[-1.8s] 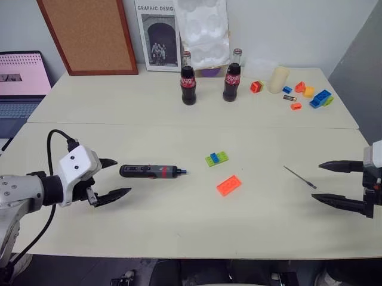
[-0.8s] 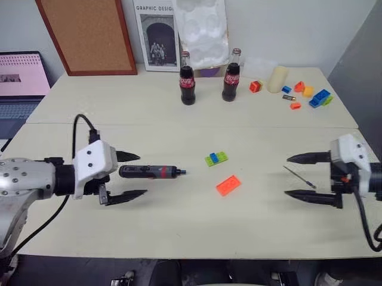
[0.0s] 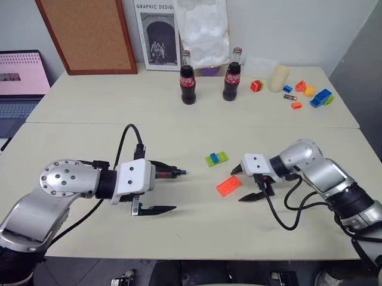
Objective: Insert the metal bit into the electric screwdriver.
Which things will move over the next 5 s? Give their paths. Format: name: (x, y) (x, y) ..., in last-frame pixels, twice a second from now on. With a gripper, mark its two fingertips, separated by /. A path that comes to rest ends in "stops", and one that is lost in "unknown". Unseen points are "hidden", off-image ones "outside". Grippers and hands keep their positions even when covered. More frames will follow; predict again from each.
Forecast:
flat orange building brick: (229, 185) (229, 188) (285, 166) (329, 151) (333, 155) stops
green and blue building brick: (217, 159) (217, 159) (217, 159) (217, 159) hidden (217, 159) (217, 159) (222, 159) (260, 154) (331, 163) (345, 171)
left gripper: (177, 168)/(177, 207) (188, 172)/(186, 209) (218, 159)/(219, 194) (244, 149)/(247, 184) (225, 149)/(229, 181) (173, 148)/(180, 175) (173, 150)/(178, 179) (181, 148)/(185, 178) (209, 146)/(213, 179) (261, 155)/(262, 190) (272, 155)/(272, 189)
right gripper: (230, 174)/(238, 201) (228, 180)/(232, 196) (284, 163)/(283, 172) (331, 149)/(325, 154) (305, 147)/(295, 158) (234, 143)/(226, 167) (214, 148)/(210, 168) (216, 154)/(214, 168) (256, 149)/(249, 158) (329, 156)/(320, 164) (348, 162)/(333, 166)

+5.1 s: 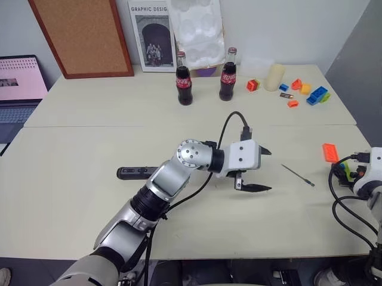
dark grey electric screwdriver: (152, 172) (152, 172) (152, 172) (152, 172) (153, 171) (155, 171) (183, 158) (215, 146) (209, 147) (209, 143) (219, 131)
left gripper: (272, 154)/(272, 188) (207, 147)/(204, 176) (169, 149)/(164, 175) (171, 160)/(169, 185) (172, 165)/(172, 183) (174, 166)/(175, 181) (199, 148)/(202, 160) (223, 126)/(233, 136) (209, 127)/(222, 137) (208, 123)/(221, 132) (217, 113)/(231, 121)
right gripper: (350, 163)/(332, 166) (294, 166)/(280, 185) (252, 172)/(241, 201) (241, 177)/(230, 207) (239, 178)/(227, 208) (239, 181)/(227, 210) (252, 167)/(238, 196) (264, 143)/(248, 171) (264, 141)/(250, 171) (278, 138)/(264, 167) (298, 143)/(285, 165)

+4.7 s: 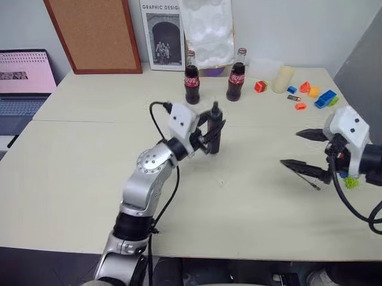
dark grey electric screwdriver: (214, 129) (222, 132) (229, 135) (231, 137) (223, 135) (221, 134) (221, 139) stops
long metal bit: (300, 178) (301, 178) (303, 178) (301, 174) (287, 147) (256, 85) (238, 68) (233, 77) (231, 82) (229, 86) (228, 90)
left gripper: (213, 111)/(226, 120) (221, 114)/(234, 123) (229, 117)/(241, 125) (231, 118)/(244, 127) (222, 117)/(235, 125) (220, 115)/(233, 123) (220, 119)/(233, 128) (221, 124)/(233, 133) stops
right gripper: (295, 133)/(280, 161) (299, 149)/(288, 168) (302, 164)/(296, 175) (300, 171)/(298, 175) (286, 144)/(284, 146) (257, 84)/(255, 87) (238, 67)/(236, 71) (234, 75)/(231, 78) (231, 81)/(228, 84) (229, 84)/(227, 88) (228, 88)/(225, 91)

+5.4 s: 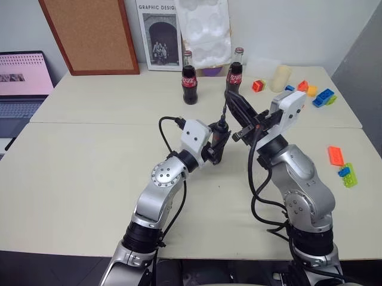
right gripper: (227, 90)/(224, 94) (227, 90)/(224, 94) (227, 90)/(224, 94) (226, 90)/(224, 93) (227, 88)/(224, 91) (226, 89)/(224, 93) (226, 91)/(223, 94) (228, 92)/(225, 96) (226, 93)/(223, 97) (226, 97)/(224, 101) (228, 103)/(225, 108)

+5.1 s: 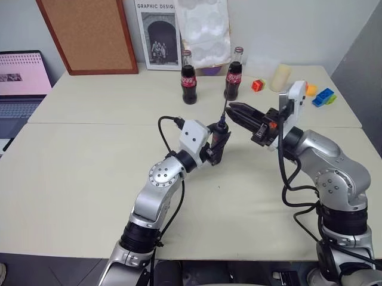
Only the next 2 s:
dark grey electric screwdriver: (219, 141) (204, 128) (182, 130) (185, 149) (187, 150)
long metal bit: (227, 97) (221, 89) (219, 117) (231, 159) (232, 160)
left gripper: (218, 122)/(232, 131) (207, 111)/(217, 122) (196, 120)/(201, 131) (202, 144)/(203, 160) (204, 140)/(204, 167)
right gripper: (229, 104)/(225, 110) (261, 95)/(241, 115) (267, 111)/(248, 142) (257, 142)/(245, 171) (260, 150)/(249, 178)

